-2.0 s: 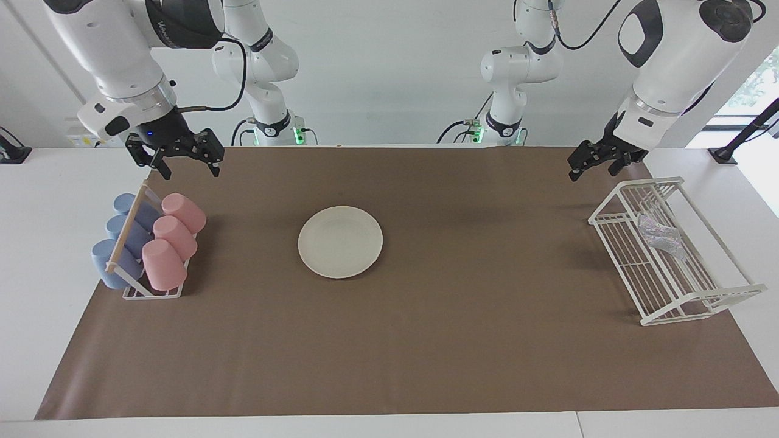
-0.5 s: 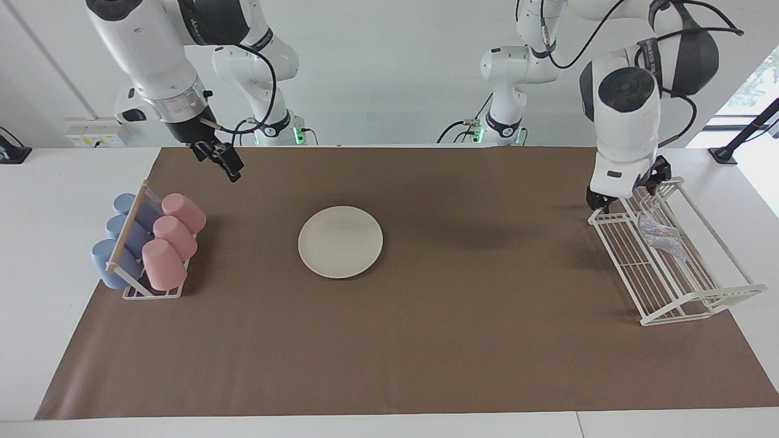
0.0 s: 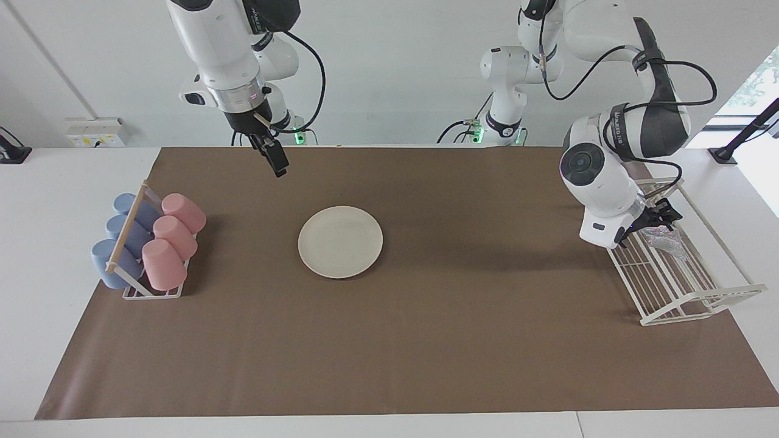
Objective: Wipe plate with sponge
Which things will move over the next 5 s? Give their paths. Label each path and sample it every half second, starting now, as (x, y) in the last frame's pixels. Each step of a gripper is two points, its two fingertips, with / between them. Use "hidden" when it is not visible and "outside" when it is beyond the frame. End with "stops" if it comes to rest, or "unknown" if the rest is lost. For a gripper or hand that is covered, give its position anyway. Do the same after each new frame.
silvery mesh sponge: (661, 235) (663, 238) (664, 239) (667, 241) (671, 243) (598, 222) (572, 211) (492, 185) (458, 173) (437, 171) (433, 171)
robot's left gripper: (627, 244)/(670, 227) (634, 246)/(675, 229) (639, 244)/(671, 230) (656, 238)/(658, 237) (662, 231)/(665, 230) (605, 214)/(607, 213) (559, 200)/(561, 200) (503, 182)/(503, 182) (468, 169)/(468, 169) (445, 163)/(445, 164) (447, 163)/(447, 164)
robot's right gripper: (259, 149)/(281, 175) (297, 161)/(309, 187) (351, 164)/(363, 191) (363, 167)/(376, 193) (358, 172)/(371, 199) (370, 166)/(381, 194) (386, 167)/(394, 195) (397, 161)/(404, 190) (415, 166)/(423, 195) (432, 161)/(442, 189) (429, 162)/(438, 190)

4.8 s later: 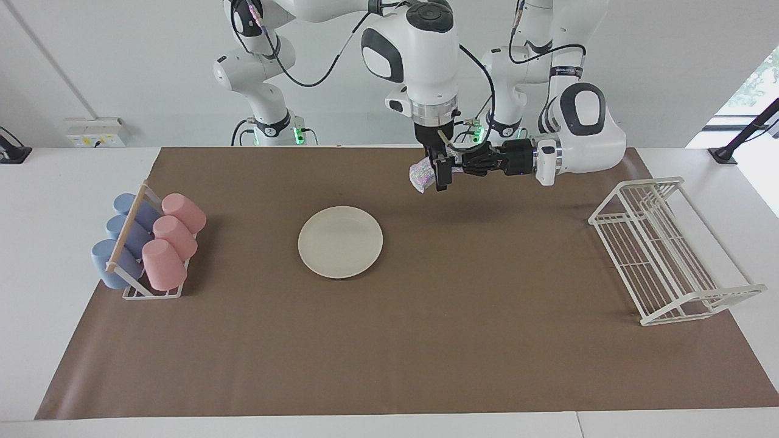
silvery mesh sponge: (432, 170) (434, 171) (437, 172) (422, 186) (393, 204) (364, 220) (358, 227) (339, 234) (340, 235) (364, 230) (354, 236)
robot's left gripper: (446, 163)/(446, 164) (449, 164)/(449, 165) (451, 164)/(451, 165) (451, 159)/(450, 168) (457, 154)/(455, 171) (457, 160)/(460, 176) (472, 179)/(487, 191) (502, 194)/(526, 203) (514, 200)/(538, 208) stops
robot's right gripper: (431, 162)/(441, 190) (428, 166)/(435, 186) (435, 176)/(436, 180) (428, 182)/(429, 185) (376, 222)/(377, 225) (359, 228)/(360, 231) (353, 236)/(354, 239) (334, 245)/(336, 248) (326, 248)/(328, 251) (359, 240)/(360, 242) (352, 244)/(353, 246)

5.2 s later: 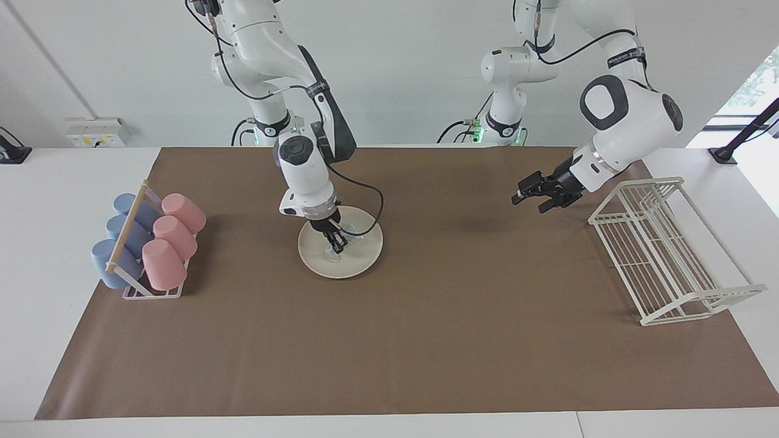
silvery mesh sponge: (340, 243) (336, 243) (370, 228) (385, 212) (418, 172) (422, 172) (422, 172) (421, 173) (419, 174) (418, 176) (426, 181)
robot's left gripper: (515, 203)/(540, 211) (517, 204)/(542, 212) (518, 206)/(543, 214) (519, 207)/(544, 215) (496, 190)/(512, 203) (483, 162)/(488, 184) (447, 154)/(453, 180) (436, 160)/(441, 176) (436, 167)/(436, 168) (436, 168)/(436, 168) (442, 174)/(443, 174)
robot's right gripper: (334, 251)/(336, 253) (330, 253)/(332, 255) (362, 238)/(364, 241) (378, 233)/(379, 236) (414, 181)/(415, 184) (417, 180)/(418, 183) (416, 180)/(418, 183) (416, 181)/(417, 184) (415, 182)/(416, 185) (402, 176)/(413, 193) (331, 165)/(359, 184)

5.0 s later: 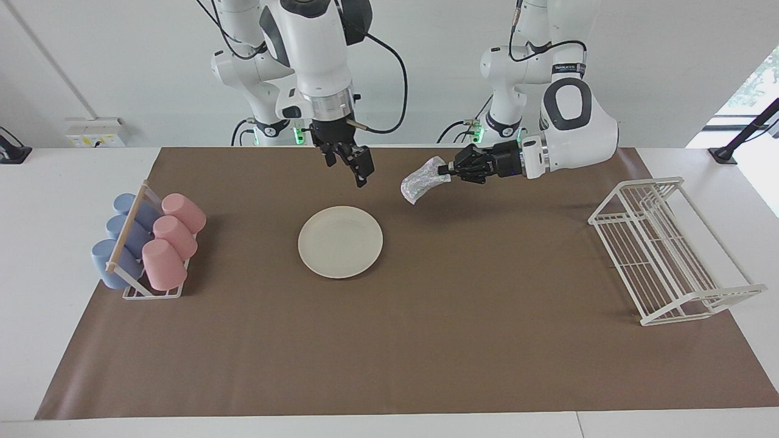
silvery mesh sponge: (425, 180) (442, 189) (469, 194) (513, 186) (590, 175) (638, 181) (662, 209) (668, 229) (661, 236) stops
robot's left gripper: (441, 172)/(441, 173) (451, 181)/(452, 181) (465, 184)/(466, 184) (516, 171)/(518, 171) (572, 167)/(573, 166) (623, 175)/(624, 174) (649, 213)/(650, 212) (648, 228)/(649, 227) (643, 233)/(645, 232) (630, 242)/(657, 225) (626, 237)/(665, 215)
robot's right gripper: (338, 168)/(365, 186) (256, 157)/(293, 168) (239, 160)/(280, 163) (215, 167)/(258, 166) (175, 168)/(217, 168) (168, 172)/(212, 170) stops

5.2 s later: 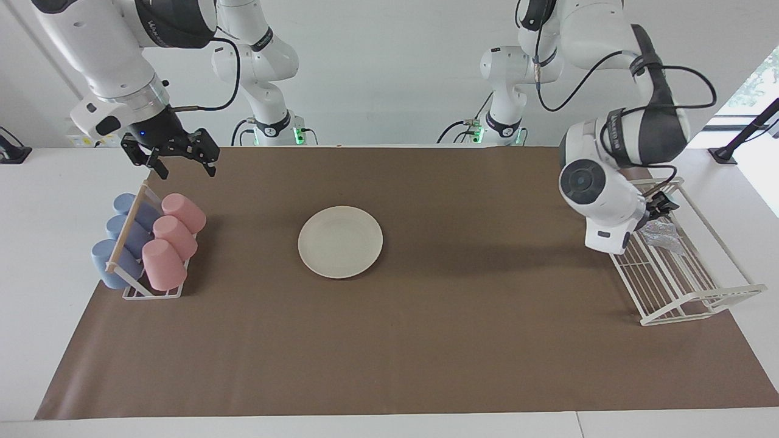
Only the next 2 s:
robot's left gripper: (632, 226)/(674, 205) (618, 196)/(655, 178) (597, 160)/(636, 151) (580, 176)/(617, 169) (577, 171)/(615, 167)

